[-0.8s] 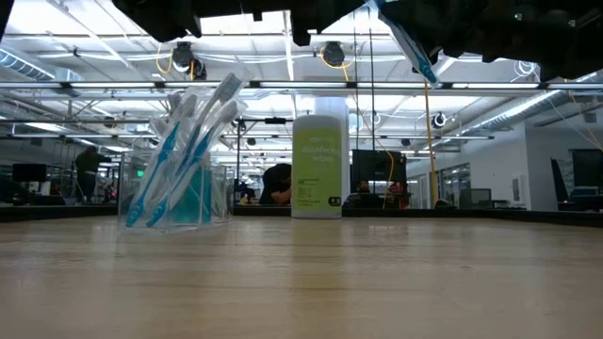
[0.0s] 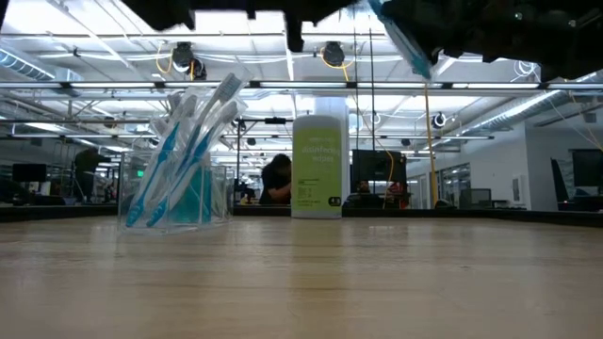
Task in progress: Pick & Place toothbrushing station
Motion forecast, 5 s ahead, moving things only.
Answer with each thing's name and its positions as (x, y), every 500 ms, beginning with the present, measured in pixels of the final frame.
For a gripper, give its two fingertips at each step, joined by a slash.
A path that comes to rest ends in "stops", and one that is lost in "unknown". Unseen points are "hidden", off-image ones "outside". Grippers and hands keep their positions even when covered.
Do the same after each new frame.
wrapped blue and white toothbrush: (379, 8) (280, 7) (196, 9) (183, 74) (170, 139) (171, 139) stops
robot's left gripper: outside outside outside (196, 58)/(196, 58) (190, 106)/(191, 105) (191, 117)/(194, 115) (190, 120)/(196, 116) (179, 121)/(204, 98) (184, 1)/outside outside (157, 48)/(141, 16)
robot's right gripper: (380, 12)/(377, 17) (379, 18)/(372, 36) (379, 20)/(371, 40) (376, 27)/(370, 45) (376, 28)/(370, 46) (376, 29)/(370, 46) (376, 30)/(370, 47) (376, 31)/(370, 48) (385, 47)/(379, 63) (449, 43)/(440, 62) (489, 50)/(476, 66)

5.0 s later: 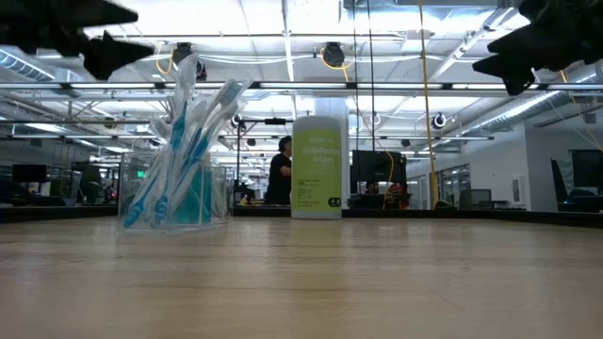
robot's left gripper: (157, 48)/(141, 16) (151, 85)/(133, 58) stops
robot's right gripper: (489, 50)/(476, 66) (492, 68)/(478, 82) (493, 89)/(474, 103) (494, 101)/(475, 113) stops

